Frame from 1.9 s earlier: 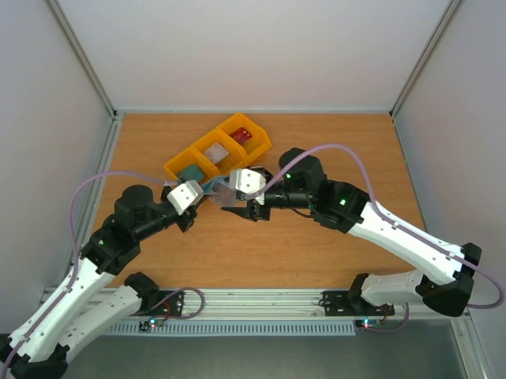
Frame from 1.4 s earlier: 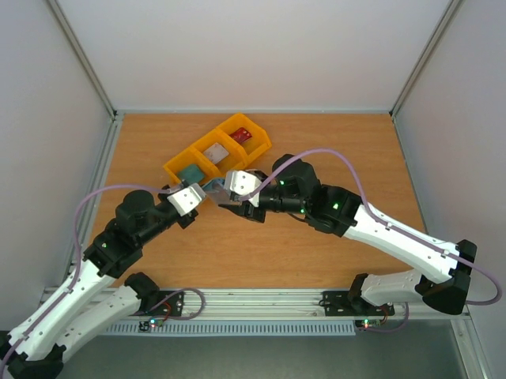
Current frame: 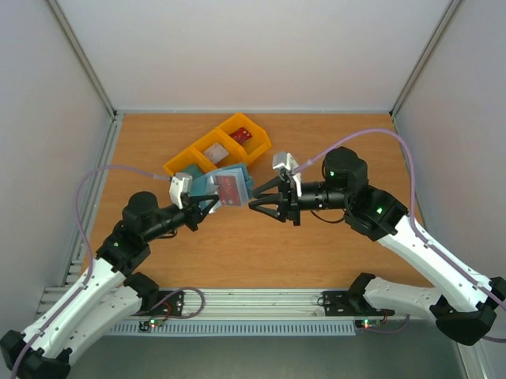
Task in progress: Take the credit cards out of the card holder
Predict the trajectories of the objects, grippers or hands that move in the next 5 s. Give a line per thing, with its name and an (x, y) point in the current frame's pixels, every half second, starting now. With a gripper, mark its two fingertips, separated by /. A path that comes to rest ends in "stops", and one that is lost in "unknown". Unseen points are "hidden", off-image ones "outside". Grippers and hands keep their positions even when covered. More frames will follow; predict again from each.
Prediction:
teal card holder: (222, 186) (221, 184) (221, 182) (217, 182) (216, 189) (222, 198) (226, 202) (227, 204) (228, 202) (228, 200) (231, 198)
red card with black stripe: (228, 189) (226, 189) (225, 188) (221, 186) (218, 194) (224, 208) (234, 213) (242, 212) (236, 211) (230, 211) (228, 207)
robot's left gripper: (218, 196)/(218, 196) (218, 194)/(219, 194) (218, 194)/(218, 194) (218, 193)/(218, 194) (219, 197)/(219, 197) (227, 210)/(227, 210) (228, 216)/(228, 217) (228, 218)/(228, 218) (227, 220)/(227, 221) (226, 213)/(226, 213) (208, 182)/(222, 202)
robot's right gripper: (249, 207)/(249, 194) (234, 210)/(238, 188) (234, 202)/(237, 189) (226, 191)/(233, 179) (223, 205)/(238, 171) (242, 210)/(250, 172) (247, 216)/(249, 177) (249, 213)/(251, 174) (250, 215)/(250, 175) (234, 206)/(232, 192) (269, 173)/(270, 170)

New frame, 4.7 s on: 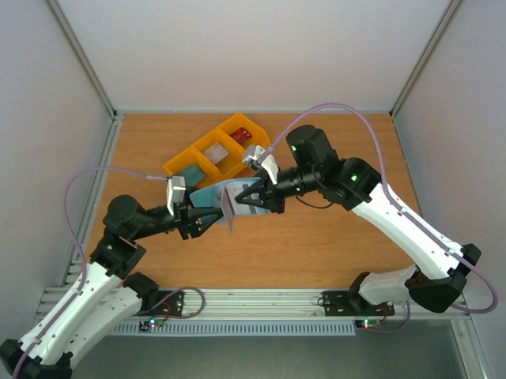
teal card holder: (229, 200) (233, 196) (237, 193) (240, 205) (236, 210) (235, 205) (234, 198) (232, 197) (224, 188) (221, 193) (226, 198)
red card with black stripe: (228, 210) (227, 204) (227, 197) (222, 210) hidden hidden (221, 199) (219, 202) (212, 195) (214, 198) (218, 204)
robot's left gripper: (220, 193)/(225, 210) (211, 187)/(220, 200) (211, 179)/(227, 198) (212, 187)/(225, 203) (223, 202)/(225, 231) (219, 196)/(226, 229) (222, 191)/(230, 217) (224, 207)/(224, 208) (213, 197)/(214, 198) (220, 203)/(220, 204) (223, 210)/(223, 211)
robot's right gripper: (236, 198)/(236, 195) (286, 165)/(288, 163) (242, 185)/(243, 182) (241, 208)/(240, 205) (242, 216)/(241, 212) (246, 195)/(246, 192) (243, 189)/(243, 185) (242, 199)/(241, 195) (253, 181)/(257, 166) (220, 202)/(220, 194) (228, 200)/(228, 191)

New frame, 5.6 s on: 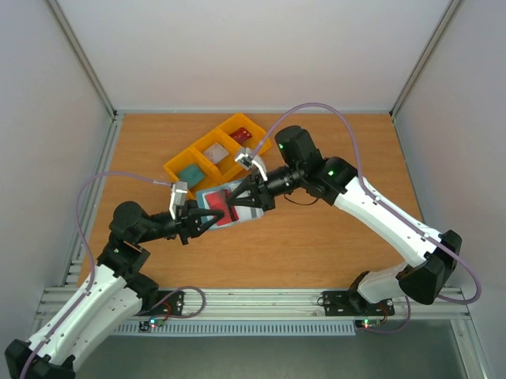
teal card holder: (229, 204) (231, 207) (229, 203) (229, 221) (227, 238) stops
yellow three-compartment bin: (218, 158) (218, 158) (218, 158) (218, 158) (218, 158) (218, 158) (218, 158) (218, 158) (218, 158) (221, 160) (233, 179)
red card with black stripe: (221, 207) (227, 205) (243, 197) (258, 193) (257, 195) (259, 188) (255, 172) (249, 155) (242, 137) (244, 139) (265, 169)
pale pink card: (216, 153) (216, 153) (216, 153) (216, 153) (216, 153) (216, 153) (216, 153) (216, 153) (216, 153) (218, 156) (230, 174)
robot's left gripper: (223, 209)/(224, 213) (223, 209)/(223, 210) (221, 205)/(222, 205) (224, 217)/(225, 217) (211, 242)/(223, 236) (175, 218)/(192, 208) (203, 187)/(215, 194) (165, 169)/(192, 167) (158, 169)/(186, 164) (171, 184)/(182, 182) (183, 187)/(185, 186)
robot's right gripper: (228, 201)/(228, 201) (234, 199)/(234, 199) (248, 192)/(248, 192) (266, 185)/(266, 185) (263, 192)/(263, 192) (263, 184)/(263, 184) (259, 160)/(259, 160) (242, 99)/(242, 99) (246, 108)/(246, 108) (246, 110)/(246, 110) (254, 126)/(254, 126)

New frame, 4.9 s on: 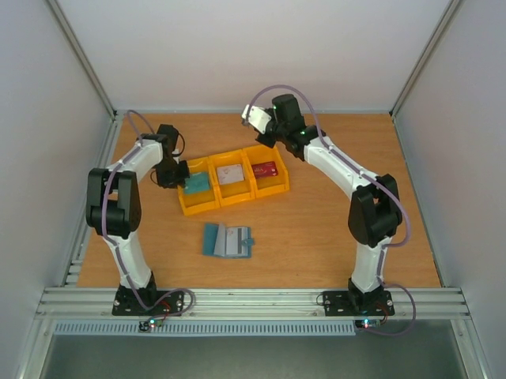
teal card holder: (227, 241) (227, 241) (227, 241) (227, 241) (227, 241) (227, 241) (227, 241) (227, 241) (229, 241) (234, 242) (241, 216)
robot's left gripper: (182, 186)/(184, 186) (186, 183)/(188, 182) (183, 174)/(201, 172) (178, 152)/(204, 150) (179, 149)/(205, 146) (180, 150)/(205, 147) (185, 166)/(208, 171) (197, 215)/(215, 232) (204, 243)/(229, 244) (223, 242)/(233, 242) (235, 219)/(235, 219)
robot's right gripper: (251, 121)/(251, 121) (265, 152)/(265, 152) (267, 154)/(267, 154) (269, 165)/(269, 165) (269, 167)/(268, 164) (274, 173)/(268, 155) (259, 152)/(276, 130) (244, 240)/(264, 225) (241, 244)/(259, 232) (242, 244)/(256, 235) (257, 218)/(270, 204)

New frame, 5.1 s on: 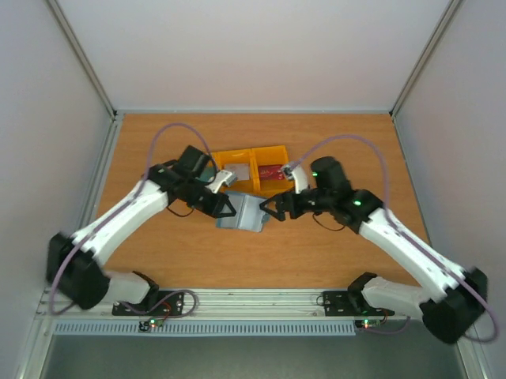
teal card holder: (243, 212) (243, 194) (233, 189) (223, 185) (234, 184) (249, 175) (242, 178) (240, 181) (239, 184) stops
red card with black stripe: hidden hidden hidden (224, 189) (236, 187) (256, 178) (241, 181) (239, 183) (237, 186) stops
robot's left gripper: (235, 213)/(235, 213) (236, 195)/(236, 195) (231, 188)/(231, 189) (229, 185)/(229, 185) (232, 190)/(232, 190) (230, 187)/(240, 212) (227, 180)/(242, 199) (236, 197)/(236, 197) (237, 201)/(237, 202) (230, 189)/(231, 190) (235, 195)/(235, 196)
robot's right gripper: (261, 211)/(273, 192) (283, 213)/(287, 180) (249, 224)/(252, 183) (228, 205)/(243, 168) (245, 182)/(248, 176) (266, 169)/(267, 167) (251, 177)/(252, 175) (259, 183)/(260, 181) (251, 193)/(251, 191) (269, 181)/(273, 165) (251, 190)/(252, 179)

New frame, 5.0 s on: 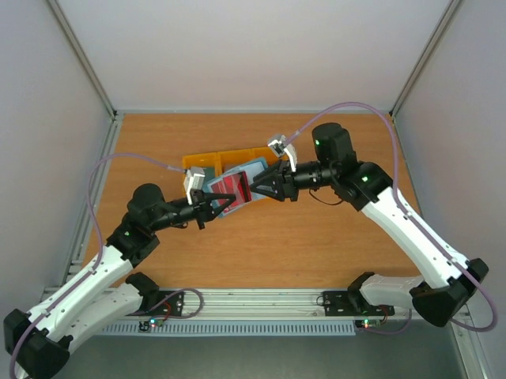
teal card holder: (236, 186) (240, 191) (241, 193) (243, 193) (227, 193) (197, 192) (178, 192) (178, 191) (178, 191) (179, 191) (193, 188)
red card with black stripe: (236, 188) (239, 196) (241, 197) (251, 195) (260, 188) (266, 179) (270, 174) hidden hidden hidden hidden
robot's left gripper: (235, 195)/(235, 196) (239, 201)/(239, 202) (239, 202)/(240, 203) (240, 202)/(240, 204) (231, 195)/(232, 196) (186, 195)/(188, 194) (177, 199)/(178, 199) (177, 199)/(178, 198) (177, 199)/(178, 198) (177, 199)/(178, 198) (184, 194)/(185, 194)
robot's right gripper: (251, 190)/(252, 179) (248, 193)/(248, 187) (247, 192)/(247, 192) (257, 189)/(257, 189) (277, 179)/(277, 179) (272, 147)/(272, 147) (264, 154)/(264, 154) (268, 160)/(268, 160) (269, 169)/(268, 166) (271, 176)/(268, 163) (271, 159)/(272, 139)

